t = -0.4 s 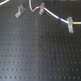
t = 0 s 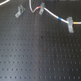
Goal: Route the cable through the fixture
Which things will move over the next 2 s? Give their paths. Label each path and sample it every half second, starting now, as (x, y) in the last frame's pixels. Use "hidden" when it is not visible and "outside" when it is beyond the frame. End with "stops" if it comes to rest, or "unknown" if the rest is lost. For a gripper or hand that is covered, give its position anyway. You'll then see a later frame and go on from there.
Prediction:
white cable with colored bands: (45, 8) (44, 8) (43, 8) (42, 8) (41, 8)

